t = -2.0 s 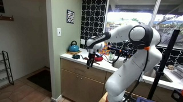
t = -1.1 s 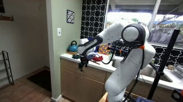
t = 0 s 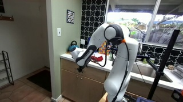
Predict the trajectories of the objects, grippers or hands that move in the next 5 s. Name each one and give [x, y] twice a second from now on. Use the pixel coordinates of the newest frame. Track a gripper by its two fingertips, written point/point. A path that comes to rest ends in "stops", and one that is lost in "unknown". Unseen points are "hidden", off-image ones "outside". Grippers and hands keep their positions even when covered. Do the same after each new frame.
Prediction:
gripper: [87, 67]/[83, 72] [86, 66]/[83, 72] [86, 68]/[83, 73] [85, 68]/[82, 73] [84, 68]/[81, 74] [83, 69]/[80, 74] [82, 70]/[80, 75] [82, 70]/[80, 75] [82, 71]/[79, 75] [81, 71]/[78, 76] [80, 72]/[77, 76]

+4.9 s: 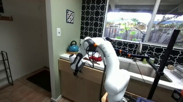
wooden cutlery drawer: [82, 71] [80, 72] [78, 74] stops
gripper: [80, 72]/[77, 76] [78, 74]/[75, 79] [75, 78]/[71, 83] [74, 78]/[70, 84] [74, 78]/[70, 84] [73, 78]/[69, 84] [70, 76]/[66, 81] [69, 73]/[65, 78] [73, 66]/[68, 70] [77, 64]/[72, 68] [78, 64]/[73, 67]

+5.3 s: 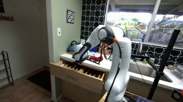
gripper: [81, 63]/[76, 67] [86, 65]/[83, 67] [88, 70]/[87, 71] [92, 73]/[90, 75] [94, 76]/[92, 77] [93, 77]/[92, 78] [93, 77]/[92, 78] [92, 78]/[91, 79] [91, 78]/[90, 79] stops

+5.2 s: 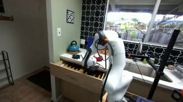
gripper: [90, 78]/[89, 79] [89, 79]/[88, 79] [89, 79]/[88, 79] [89, 78]/[88, 79] [89, 78]/[88, 79] [89, 78]/[88, 79] [89, 79]/[88, 79] [89, 78]/[88, 79] [89, 76]/[88, 76] stops

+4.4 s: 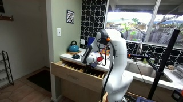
gripper: [88, 75]/[88, 75] [88, 75]/[88, 76] [88, 76]/[87, 76] [88, 76]/[87, 76] [87, 74]/[86, 75] [87, 72]/[87, 72] [87, 71]/[87, 71] [87, 72]/[86, 73] [86, 73]/[85, 73] [87, 74]/[84, 74] [89, 72]/[83, 73]

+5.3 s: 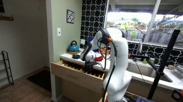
gripper: [90, 72]/[85, 73] [90, 74]/[89, 74] [90, 75]/[89, 76] [90, 76]/[89, 77] [90, 77]/[88, 78] [89, 77]/[88, 78] [90, 77]/[88, 78] [89, 78]/[88, 78] [89, 78]/[88, 78] [89, 77]/[88, 78] [89, 76]/[88, 76]

